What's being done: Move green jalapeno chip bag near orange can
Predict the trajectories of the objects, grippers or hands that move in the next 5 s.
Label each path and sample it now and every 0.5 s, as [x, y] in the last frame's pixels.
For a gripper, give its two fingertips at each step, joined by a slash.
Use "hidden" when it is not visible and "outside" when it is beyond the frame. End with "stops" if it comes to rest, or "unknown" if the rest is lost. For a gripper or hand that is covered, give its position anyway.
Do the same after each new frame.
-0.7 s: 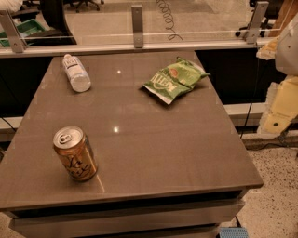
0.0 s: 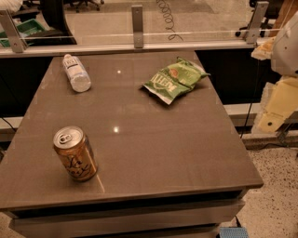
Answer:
green jalapeno chip bag: [175, 80] [175, 80] [175, 80] [175, 80] [175, 78] [177, 74] [178, 73] [176, 74] [165, 90] [148, 110] [137, 122]
robot gripper: [258, 132]/[252, 55] [232, 124]/[227, 55] [207, 115]/[202, 54] [186, 106]/[181, 53] [178, 95]/[175, 59] [177, 86]/[174, 65] [180, 79]/[176, 64] [180, 78]/[176, 64] [172, 94]/[167, 77] [159, 116]/[154, 96] [148, 129]/[143, 108]

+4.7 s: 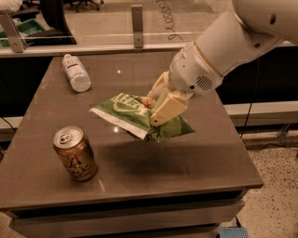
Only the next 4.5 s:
green jalapeno chip bag: [142, 117] [134, 125] [126, 133] [121, 140] [121, 145] [122, 149] [122, 150] [121, 151] [118, 150] [118, 150]
orange soda can: [75, 154] [73, 155] [70, 157] [68, 159] [66, 160] [65, 161] [65, 161] [63, 162] [58, 164] [58, 164]
robot gripper: [154, 124]/[149, 103] [145, 131]/[141, 111] [136, 139]/[132, 118] [130, 147]/[127, 126] [130, 152]/[127, 130] [131, 157]/[128, 134] [131, 159]/[129, 135] [131, 169]/[127, 126] [136, 182]/[134, 111] [165, 160]/[156, 90]

